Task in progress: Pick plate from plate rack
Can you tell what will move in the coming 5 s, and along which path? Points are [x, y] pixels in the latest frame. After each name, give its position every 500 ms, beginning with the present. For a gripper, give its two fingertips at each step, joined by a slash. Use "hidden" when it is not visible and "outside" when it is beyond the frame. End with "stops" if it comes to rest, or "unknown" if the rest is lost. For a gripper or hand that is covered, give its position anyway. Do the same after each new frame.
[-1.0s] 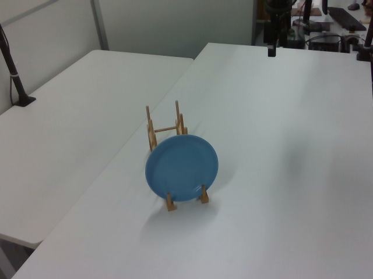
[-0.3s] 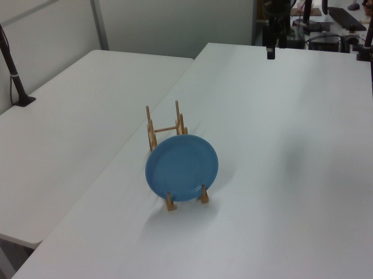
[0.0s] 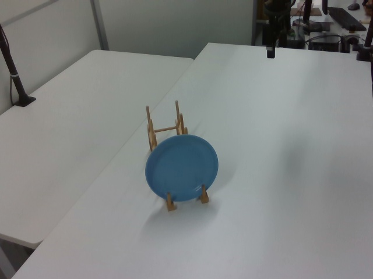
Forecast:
blue plate: [182, 168] [182, 168] [182, 168] [182, 168] [182, 168] [182, 168] [182, 168] [182, 168] [182, 168] [180, 160] [177, 146]
gripper: [282, 48]/[271, 58] [271, 51]/[260, 62] [239, 47]/[233, 62] [206, 68]/[203, 88] [199, 102]/[198, 126] [197, 115]/[197, 140] [195, 123]/[195, 144] [191, 131]/[190, 147] [190, 135]/[189, 141] [187, 131]/[187, 133] [186, 121]/[186, 124]

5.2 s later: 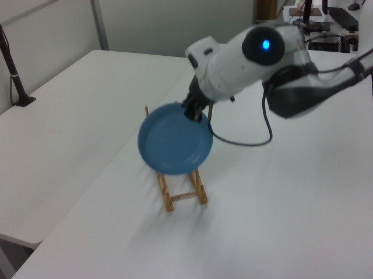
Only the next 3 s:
blue plate: [175, 139] [185, 106] [230, 88] [252, 108] [268, 130] stops
gripper: [185, 105]/[185, 108] [197, 73]/[196, 75] [238, 67]/[237, 68] [271, 90]/[271, 90] [270, 116]/[270, 116] [278, 107]/[276, 112] [282, 68]/[278, 80]

